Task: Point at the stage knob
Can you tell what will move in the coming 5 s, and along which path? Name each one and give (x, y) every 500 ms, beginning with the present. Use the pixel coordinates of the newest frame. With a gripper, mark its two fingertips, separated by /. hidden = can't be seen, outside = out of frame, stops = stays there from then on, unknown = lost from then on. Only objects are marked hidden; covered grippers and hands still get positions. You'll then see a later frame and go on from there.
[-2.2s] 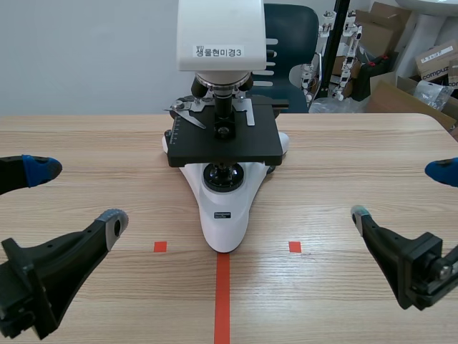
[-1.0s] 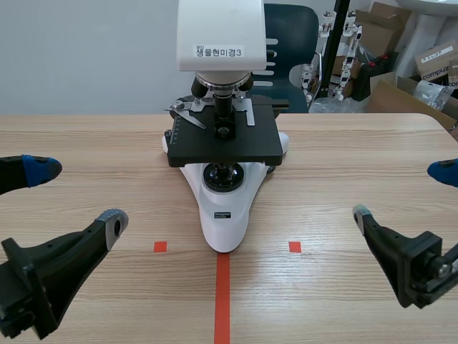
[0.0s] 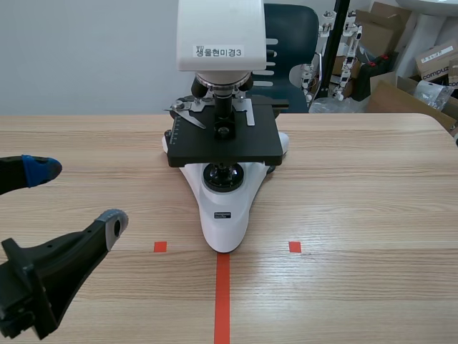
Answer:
robot's right gripper: outside (373, 133)/(373, 133) (339, 145)/(339, 145) (310, 156)/(310, 156) (293, 162)/(293, 161) (301, 160)/(301, 160) (302, 155)/(302, 154) (303, 159)/(303, 158) stops

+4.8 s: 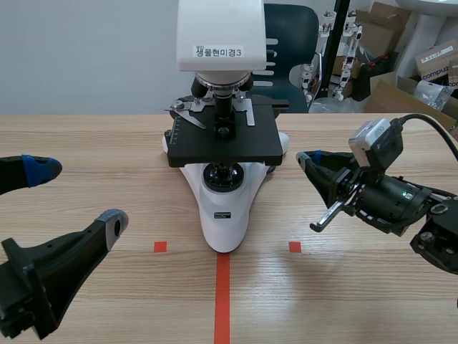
robot's right gripper: (303, 158)/(303, 158) (303, 158)/(303, 158) (303, 158)/(303, 158) (303, 158)/(303, 158) (317, 185)/(341, 162) (422, 230)/outside (346, 185)/(394, 155) (358, 130)/(425, 115) (354, 156)/(419, 133) (361, 217)/(422, 184) (363, 217)/(424, 184)

